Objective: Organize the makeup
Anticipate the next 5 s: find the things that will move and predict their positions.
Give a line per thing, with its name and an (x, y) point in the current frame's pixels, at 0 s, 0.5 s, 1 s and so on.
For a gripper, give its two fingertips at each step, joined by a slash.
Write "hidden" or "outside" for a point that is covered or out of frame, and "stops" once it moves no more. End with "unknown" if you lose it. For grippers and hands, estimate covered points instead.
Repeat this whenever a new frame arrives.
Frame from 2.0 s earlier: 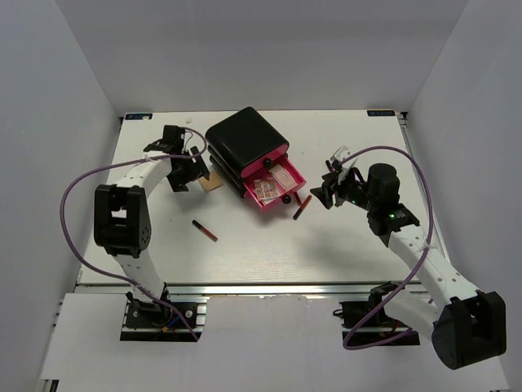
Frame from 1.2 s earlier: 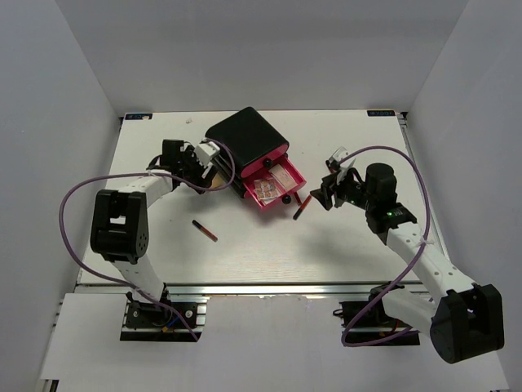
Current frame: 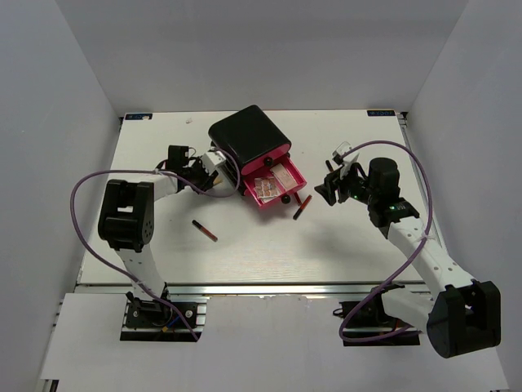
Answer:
tan square compact: (211, 177) (210, 180) (210, 179) (210, 179) (214, 193) (223, 218) (225, 224) (226, 224) (226, 225) (227, 226) (231, 223)
robot's left gripper: (207, 179)/(212, 186) (198, 198)/(198, 199) (193, 160)/(200, 162) (193, 171)/(198, 170) (203, 171)/(205, 170) (223, 204)/(225, 204) (210, 195)/(232, 193) (217, 215)/(241, 212) (209, 221)/(233, 218) (214, 222)/(238, 220) (219, 221)/(238, 219)

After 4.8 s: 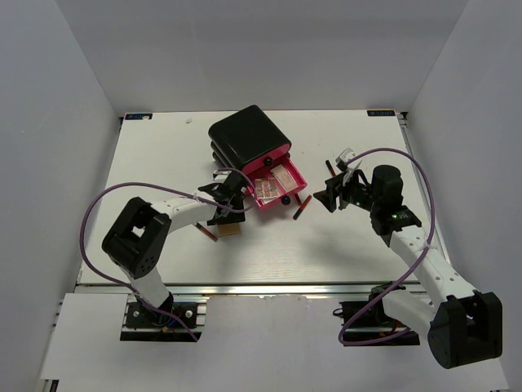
black and pink drawer organizer: (254, 155) (254, 155) (254, 155) (254, 155) (254, 155) (254, 155) (251, 151) (249, 149) (247, 149) stops
tan square compact: (228, 226) (236, 216) hidden hidden (273, 189) (273, 189) (265, 178) hidden hidden hidden hidden
robot's left gripper: (218, 221)/(237, 219) (228, 205)/(248, 206) (259, 180)/(277, 193) (267, 171)/(280, 187) (274, 166)/(275, 167) (205, 94)/(217, 91) (222, 121)/(236, 116) (228, 121)/(242, 117) (193, 111)/(210, 100) (176, 130)/(195, 117) (170, 174)/(187, 159)
robot's right gripper: (314, 193)/(325, 182) (314, 193)/(325, 181) (314, 193)/(325, 181) (315, 192)/(327, 180) (315, 196)/(323, 185) (302, 215)/(302, 215) (290, 188)/(290, 188) (276, 170)/(276, 168) (276, 187)/(286, 168) (265, 185)/(280, 180) (264, 181)/(271, 179)

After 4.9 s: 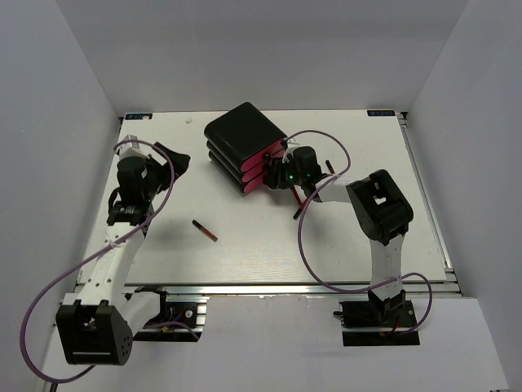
red lip gloss tube with black cap: (205, 230) (205, 230) (205, 230) (205, 230) (205, 230) (205, 230) (210, 223) (223, 202) hidden hidden hidden
red lip gloss tube with black cap: (303, 207) (303, 207) (303, 207) (305, 209) (308, 210) (315, 214) (318, 216) (318, 216) (317, 215) (312, 213) (308, 210)
robot's left gripper: (170, 171)/(187, 156) (171, 191)/(186, 175) (172, 204)/(186, 186) (179, 223)/(189, 203) (187, 243)/(198, 221) (200, 236)/(212, 220) (208, 227)/(210, 225) (221, 199)/(223, 198) (258, 174)/(260, 176) (269, 176)/(274, 183) (274, 170)/(275, 171)
robot's right gripper: (264, 181)/(271, 179) (265, 186)/(273, 185) (260, 181)/(269, 181) (266, 185)/(271, 185) (268, 197)/(280, 194) (296, 210)/(307, 189) (322, 196)/(335, 182) (329, 190)/(339, 178) (327, 202)/(337, 183) (331, 209)/(337, 188) (322, 212)/(316, 193)

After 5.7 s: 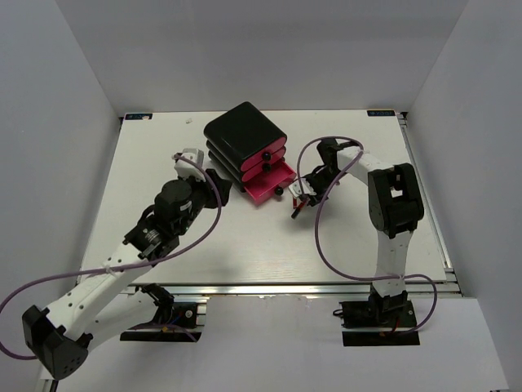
red lip gloss tube with black cap: (301, 207) (303, 209) (304, 205) hidden hidden hidden hidden hidden hidden hidden (268, 189)
dark red lip gloss tube: (294, 194) (294, 194) (294, 194) (294, 194) hidden hidden hidden hidden hidden hidden (268, 185)
robot's left gripper: (215, 179)/(231, 180) (209, 190)/(227, 188) (224, 197)/(242, 196) (243, 209)/(259, 212) (276, 195)/(292, 201) (294, 196)/(310, 200) (290, 192)/(304, 196) (296, 197)/(299, 198) (284, 181)/(286, 182) (260, 174)/(272, 182) (266, 170)/(268, 171)
robot's right gripper: (306, 206)/(298, 194) (308, 207)/(307, 207) (309, 204)/(309, 203) (283, 170)/(283, 168) (284, 170)/(282, 161) (344, 149)/(351, 145) (345, 166)/(353, 163) (346, 169)/(353, 168) (342, 176)/(349, 175) (327, 187)/(338, 185) (327, 171)/(338, 167)

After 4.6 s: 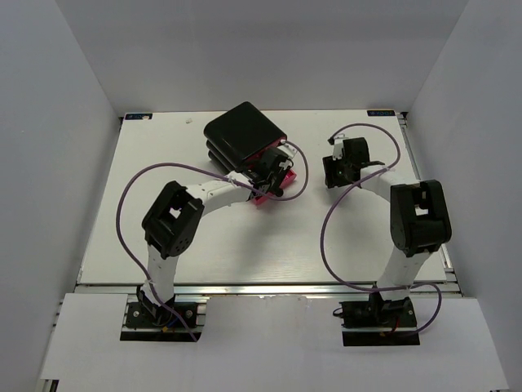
red lip gloss tube with black cap: (332, 172) (332, 172) (332, 172) hidden hidden hidden (316, 216) (332, 227) (357, 246) (377, 265) (365, 242)
robot's left gripper: (262, 175)/(272, 181) (251, 164)/(269, 169) (202, 181)/(225, 177) (191, 193)/(213, 184) (190, 196)/(211, 187) (190, 195)/(211, 185) (207, 146)/(211, 145) (199, 155)/(215, 147) (196, 169)/(211, 161) (193, 174)/(208, 165) (191, 174)/(206, 165)
robot's right gripper: (327, 182)/(338, 180) (327, 170)/(337, 167) (329, 169)/(331, 168) (309, 169)/(311, 168) (284, 188)/(283, 186) (274, 187)/(272, 182) (275, 180)/(274, 177) (300, 173)/(305, 164) (371, 228)/(371, 228) (383, 273)/(383, 273) (368, 252)/(368, 252)

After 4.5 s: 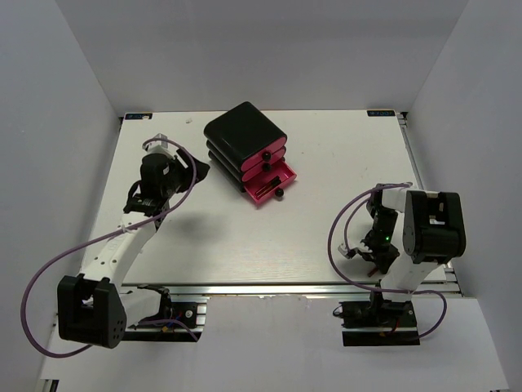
black and pink drawer organizer: (249, 151) (249, 151) (249, 151) (242, 151) stops
red lip gloss tube with black cap: (378, 266) (364, 240) (341, 203) (313, 170) (312, 158) (327, 159) (343, 162) (343, 162) (340, 163) hidden hidden
robot's left gripper: (192, 174)/(207, 166) (191, 174)/(206, 165) (192, 175)/(207, 166) (194, 183)/(208, 173) (192, 188)/(206, 178) (194, 179)/(208, 169) (193, 178)/(207, 168) (190, 181)/(204, 172) (188, 183)/(202, 174) (186, 184)/(201, 175) (185, 179)/(201, 170)
robot's right gripper: (383, 273)/(383, 273) (367, 249)/(367, 249) (353, 205)/(350, 182) (298, 165)/(301, 156) (301, 156)/(304, 150) (301, 150)/(317, 139) (342, 164)/(358, 164) (345, 170)/(351, 170) (342, 169)/(342, 169) (303, 172)/(303, 171) (273, 169)/(270, 162)

